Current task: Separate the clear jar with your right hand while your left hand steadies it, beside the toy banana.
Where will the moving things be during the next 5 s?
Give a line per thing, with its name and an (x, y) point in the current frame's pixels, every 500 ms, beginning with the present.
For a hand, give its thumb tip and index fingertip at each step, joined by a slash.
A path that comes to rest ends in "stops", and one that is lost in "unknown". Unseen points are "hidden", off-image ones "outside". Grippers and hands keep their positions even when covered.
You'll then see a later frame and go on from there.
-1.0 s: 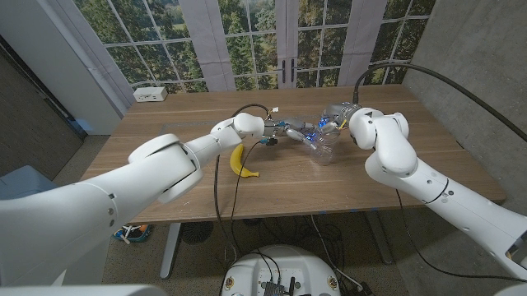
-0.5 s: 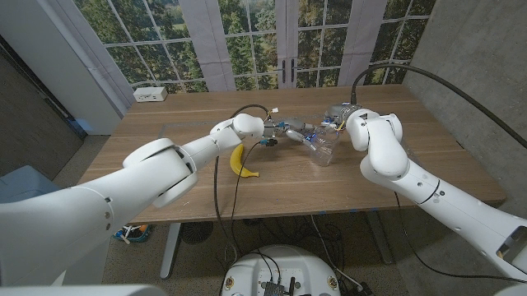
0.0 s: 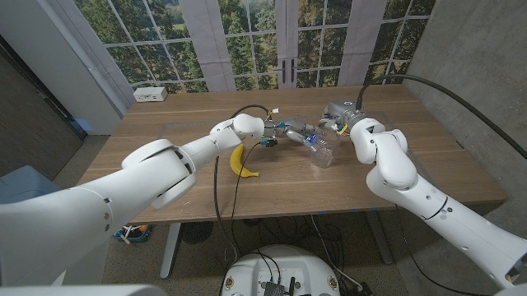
clear plastic jar: (324, 148) (323, 148) (321, 147) (317, 143) (312, 140) stops
round silver jar lid: (329, 130) (326, 125) (345, 105) (360, 96) (364, 95) (363, 97) (358, 103) (355, 110) (353, 120) hidden hidden
left hand: (315, 150)/(322, 132) (314, 150)/(320, 131) (312, 149)/(317, 130) (309, 146)/(314, 129) (306, 140)/(309, 120) (303, 133)/(304, 114) (299, 113)/(299, 104) (285, 108)/(291, 93) (276, 102)/(283, 86) (271, 99)/(278, 82) (269, 98)/(277, 80)
right hand: (319, 125)/(324, 120) (315, 123)/(321, 115) (340, 110)/(339, 99) (357, 103)/(354, 91) (361, 103)/(359, 90) (358, 104)/(357, 92) (354, 109)/(352, 97) (349, 113)/(351, 104) (348, 121)/(349, 112) (345, 132)/(346, 123) (338, 139)/(344, 129)

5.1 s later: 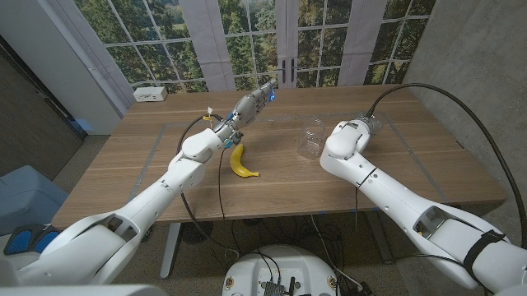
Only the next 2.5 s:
left hand: (269, 98)/(277, 80) (269, 98)/(276, 80) (268, 98)/(275, 80) (266, 98)/(273, 80) (257, 101)/(264, 82) (250, 103)/(257, 84)
right hand: (337, 140)/(343, 130) (337, 136)/(341, 127) (342, 130)/(335, 119) (347, 125)/(335, 112) (344, 121)/(336, 106) (341, 118)/(336, 102)

